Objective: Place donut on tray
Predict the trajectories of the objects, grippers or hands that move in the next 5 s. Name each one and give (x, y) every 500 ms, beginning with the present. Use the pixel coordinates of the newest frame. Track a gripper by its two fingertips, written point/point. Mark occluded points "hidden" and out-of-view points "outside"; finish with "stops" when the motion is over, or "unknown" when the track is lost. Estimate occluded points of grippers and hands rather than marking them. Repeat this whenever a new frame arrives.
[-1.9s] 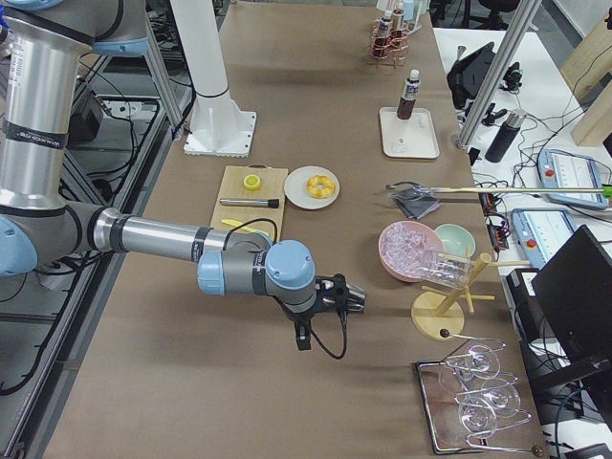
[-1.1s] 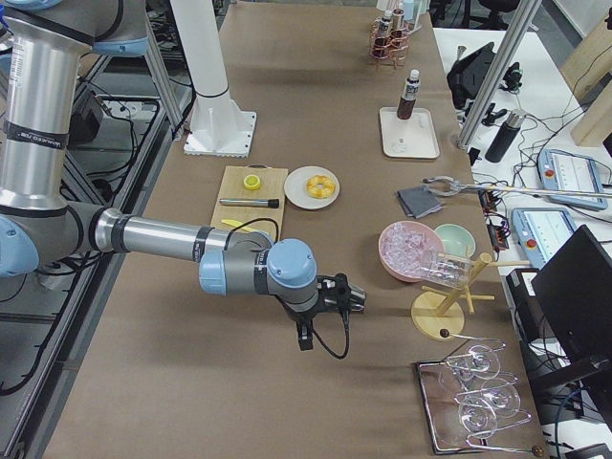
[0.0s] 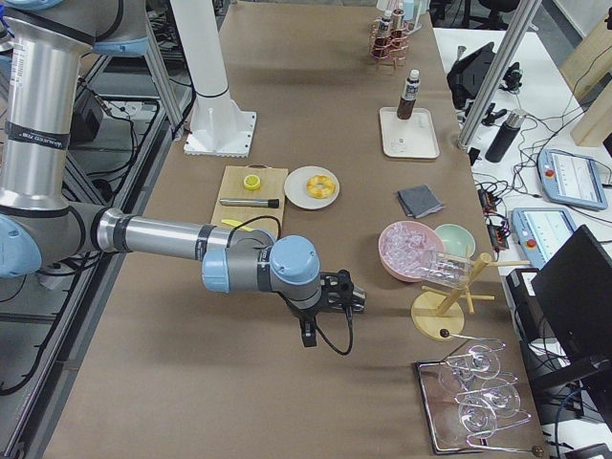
robot gripper: (310, 346)/(310, 340) (309, 347)/(309, 341) (308, 347)/(308, 341) (312, 333)/(312, 327) (317, 316)/(317, 311) (321, 294)/(321, 289) (325, 250)/(325, 245) (325, 221)/(325, 216) (319, 220)/(319, 215) (314, 219)/(314, 214) (314, 214)/(314, 210)

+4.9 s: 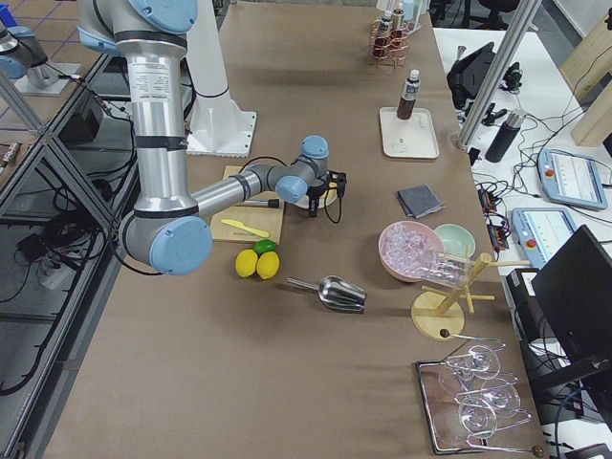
yellow glazed donut: (320, 186) (337, 172) (353, 158) (372, 146) (394, 138) (411, 132) stops
round white plate: (312, 187) (328, 172) (345, 157) (363, 143) (385, 135) (403, 128) stops
robot gripper: (313, 216)/(313, 212) (323, 197)/(324, 194) (334, 178)/(335, 175) (347, 161)/(349, 158) (368, 147)/(370, 145) (384, 137)/(387, 135) (383, 137)/(386, 134) (382, 137)/(385, 134) (380, 140)/(384, 137) (378, 151)/(381, 148) (364, 191)/(365, 187)

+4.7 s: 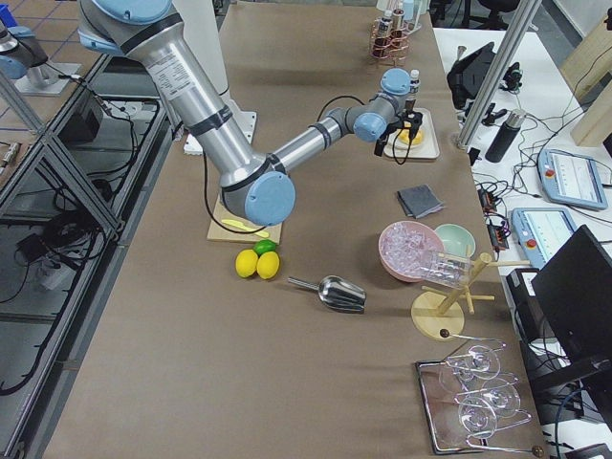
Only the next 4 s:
robot gripper: (378, 155)/(380, 151) (357, 209)/(358, 204) (336, 263)/(336, 258) (328, 299)/(328, 294) (324, 332)/(323, 327) (322, 343)/(321, 337) stops

